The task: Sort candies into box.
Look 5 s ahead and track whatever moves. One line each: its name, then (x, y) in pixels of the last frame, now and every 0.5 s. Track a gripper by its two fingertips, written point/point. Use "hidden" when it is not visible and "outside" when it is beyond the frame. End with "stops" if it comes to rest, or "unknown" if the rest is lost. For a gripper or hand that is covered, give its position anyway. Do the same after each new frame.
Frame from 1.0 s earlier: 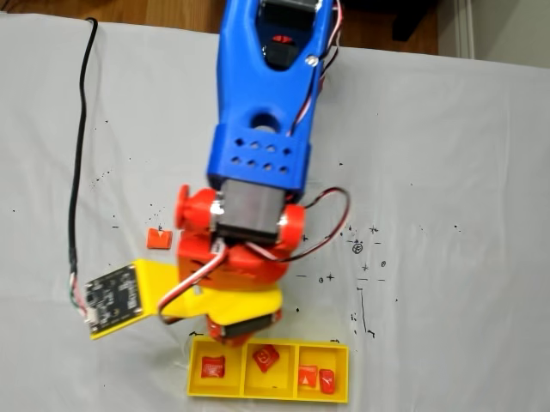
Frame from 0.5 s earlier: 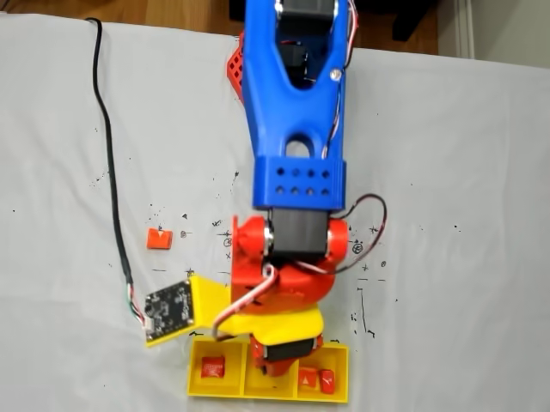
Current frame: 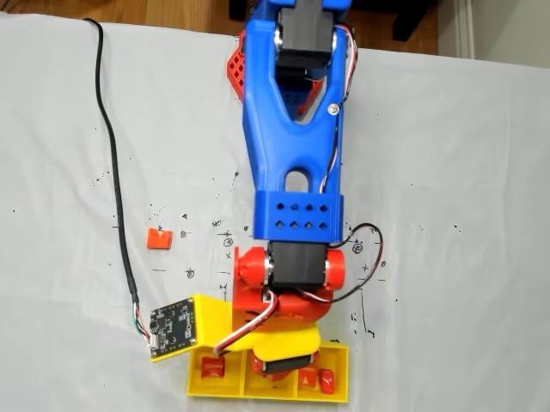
gripper: (302, 389)/(286, 392) (302, 377)/(247, 389) (292, 367)/(284, 369) (256, 311)/(256, 311) (193, 253)/(192, 253) (172, 251)/(136, 263) (161, 257)/(104, 275) (173, 262)/(122, 278) (171, 266)/(125, 281) (172, 264)/(158, 268) (189, 291)/(173, 294)

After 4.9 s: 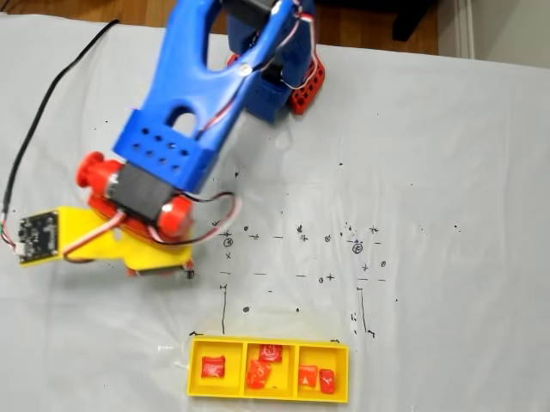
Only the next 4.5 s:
gripper: (181, 280)/(165, 284) (218, 350)/(200, 351) (241, 391)/(223, 391) (242, 391)/(225, 392) (251, 387)/(234, 389) (251, 387)/(182, 397) (251, 384)/(236, 386) (272, 342)/(272, 342) (319, 254)/(318, 254) (309, 211)/(309, 211)

